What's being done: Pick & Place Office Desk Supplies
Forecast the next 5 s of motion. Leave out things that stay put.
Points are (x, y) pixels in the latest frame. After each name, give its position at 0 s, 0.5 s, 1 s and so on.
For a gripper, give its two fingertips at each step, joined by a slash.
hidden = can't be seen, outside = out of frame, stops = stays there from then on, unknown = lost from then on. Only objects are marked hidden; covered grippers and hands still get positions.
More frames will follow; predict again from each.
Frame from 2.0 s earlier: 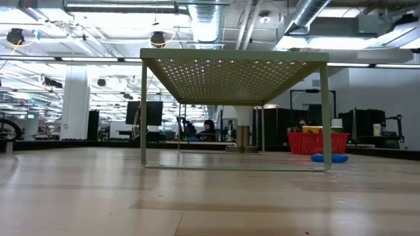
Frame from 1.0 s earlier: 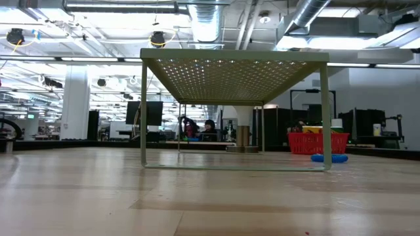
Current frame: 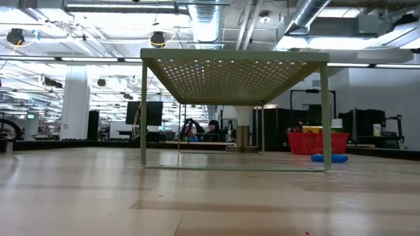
blue ring: (329, 158) (329, 158) (329, 158) (329, 158) (329, 158) (329, 158) (329, 158) (329, 158) (329, 158) (337, 140) (345, 123)
robot's left gripper: outside (142, 18)/(143, 10) (140, 23)/(141, 13) (140, 22)/(141, 13) (140, 22)/(141, 13) (144, 17)/(145, 7) (148, 17)/(150, 8) (151, 14)/(152, 4) (153, 16)/(154, 6) stops
robot's right gripper: outside outside outside outside outside (356, 80)/(374, 89) (343, 129)/(360, 136) (339, 146)/(357, 154) (335, 159)/(353, 165) (351, 166)/(352, 167) (358, 141)/(358, 141)

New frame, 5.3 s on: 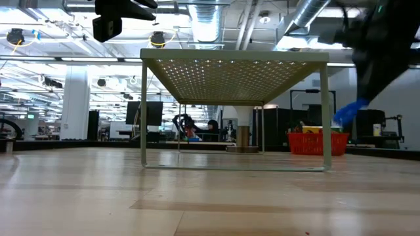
blue ring: (350, 112) (415, 54) hidden hidden hidden hidden hidden hidden hidden hidden hidden
robot's left gripper: (153, 16)/(154, 7) (153, 16)/(154, 6) (148, 9)/outside (146, 7)/outside (144, 5)/outside (142, 3)/outside outside outside outside stops
robot's right gripper: (360, 108)/(360, 108) outside outside outside outside outside outside outside outside outside outside

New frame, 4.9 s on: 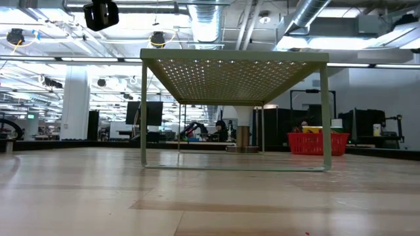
black plastic basket: hidden hidden hidden hidden (399, 123) (391, 79) (383, 34) (360, 14) (317, 19) (278, 38) (243, 61)
robot's right gripper: outside outside outside outside outside outside outside (411, 13)/(412, 13) (340, 29)/(340, 29) (299, 54)/(299, 54) (264, 71)/(264, 71)

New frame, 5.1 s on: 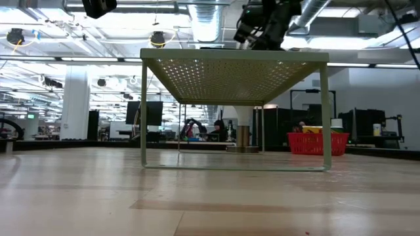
robot's right gripper: (259, 74)/(259, 74) (247, 79)/(248, 79) (249, 80)/(249, 80) (248, 80)/(249, 80) (246, 78)/(250, 80) (249, 79)/(253, 81) (251, 67)/(255, 69) (244, 78)/(245, 78) (247, 83)/(247, 83) (247, 82)/(247, 83) (279, 69)/(283, 69)

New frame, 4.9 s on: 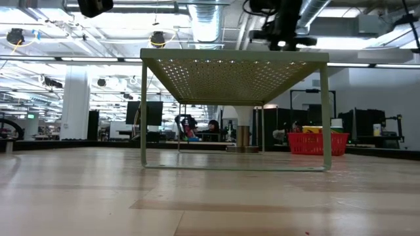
red plastic basket: (318, 143) (318, 143) (318, 143) (318, 143) (318, 143) (317, 143) (317, 143) (323, 139) (335, 128) (330, 116) (332, 104)
robot's right gripper: (271, 72)/(274, 72) (310, 81)/(321, 82) (337, 104)/(349, 105) (346, 111)/(355, 111) (350, 126)/(360, 128) (348, 132)/(357, 135) (341, 142)/(350, 145) (347, 144)/(348, 144) (354, 129)/(354, 129) (353, 118)/(353, 118) (366, 105)/(366, 105)

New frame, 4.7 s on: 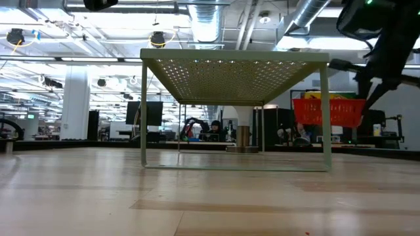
red plastic basket: (329, 111) (335, 98) (337, 73) (335, 35) (318, 12) (283, 11) (253, 20) (236, 22) (234, 22) (232, 24) (230, 26)
robot's right gripper: (359, 114)/(359, 114) (367, 100)/(367, 100) (374, 85)/(374, 85) (376, 45)/(376, 45) (373, 0)/(373, 0) (326, 0)/(326, 0) (294, 33)/(294, 33) (280, 41)/(280, 41) (275, 44)/(275, 44) (268, 43)/(270, 47) (263, 37)/(267, 41)

